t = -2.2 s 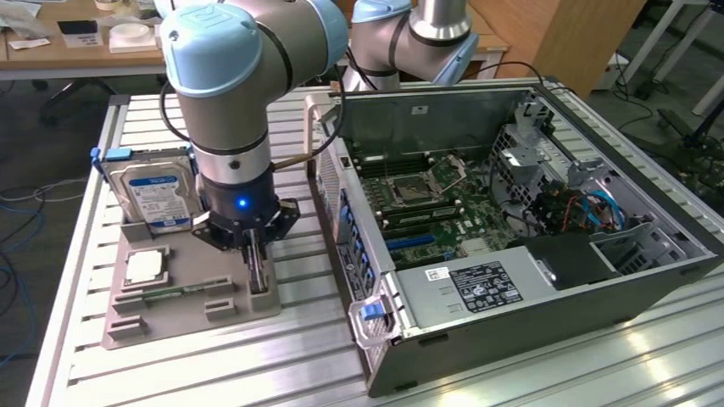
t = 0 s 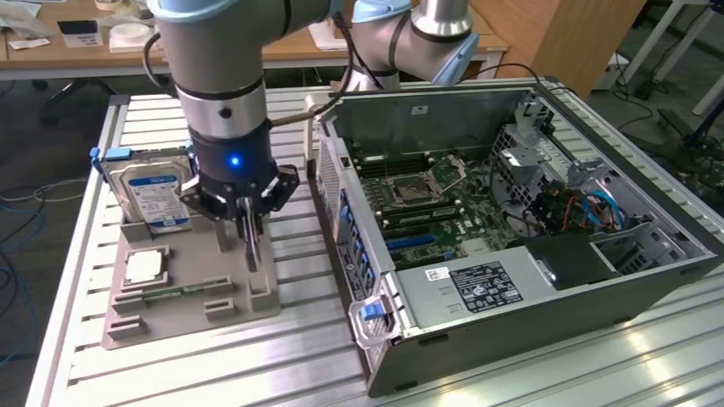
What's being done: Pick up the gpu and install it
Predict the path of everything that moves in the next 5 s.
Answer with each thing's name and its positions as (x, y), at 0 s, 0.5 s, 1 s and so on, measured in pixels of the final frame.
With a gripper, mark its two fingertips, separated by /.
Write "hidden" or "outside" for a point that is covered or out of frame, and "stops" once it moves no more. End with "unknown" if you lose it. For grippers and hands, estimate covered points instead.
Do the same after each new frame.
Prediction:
graphics card: (248, 225) (246, 216) (244, 208) (243, 201) (242, 198) (241, 195) (240, 187) (238, 175) (235, 162) (233, 147) (230, 131)
gripper: (256, 230)/(242, 233) (255, 221)/(240, 224) (254, 213)/(239, 215) (253, 207)/(238, 209) (251, 207)/(236, 209) (251, 204)/(235, 207) (249, 196)/(233, 198) (248, 185)/(231, 187) (246, 173)/(229, 175) (244, 159)/(227, 161) (242, 145)/(224, 146)

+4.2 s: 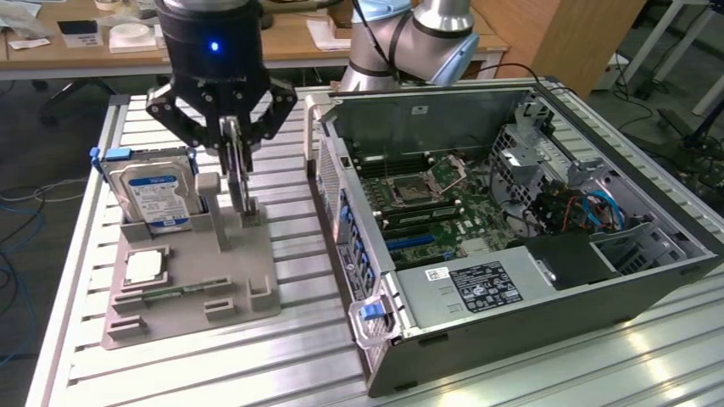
graphics card: (234, 157) (232, 141) (229, 124) (228, 113) (227, 107) (233, 107) (247, 105) (266, 104) (287, 103) (308, 103) (328, 102)
gripper: (246, 168)/(228, 170) (244, 153)/(226, 155) (242, 139)/(223, 141) (240, 125)/(220, 126) (239, 122)/(220, 123) (241, 122)/(222, 123) (255, 121)/(236, 122) (273, 119)/(254, 121) (293, 118)/(275, 119) (314, 116)/(297, 118) (331, 115)/(314, 117)

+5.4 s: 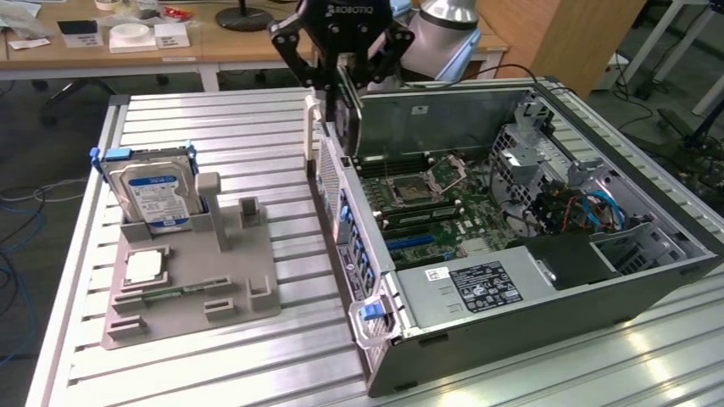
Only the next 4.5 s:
graphics card: (345, 102) (362, 101) (378, 100) (395, 99) (411, 98) (430, 97) (449, 98) (466, 98) (475, 99) (484, 99)
gripper: (342, 115)/(325, 116) (358, 114)/(342, 115) (374, 114)/(358, 115) (388, 115)/(372, 116) (401, 114)/(386, 115) (419, 113)/(404, 114) (435, 112)/(421, 113) (452, 111)/(439, 113) (469, 111)/(455, 112) (473, 111)/(459, 112)

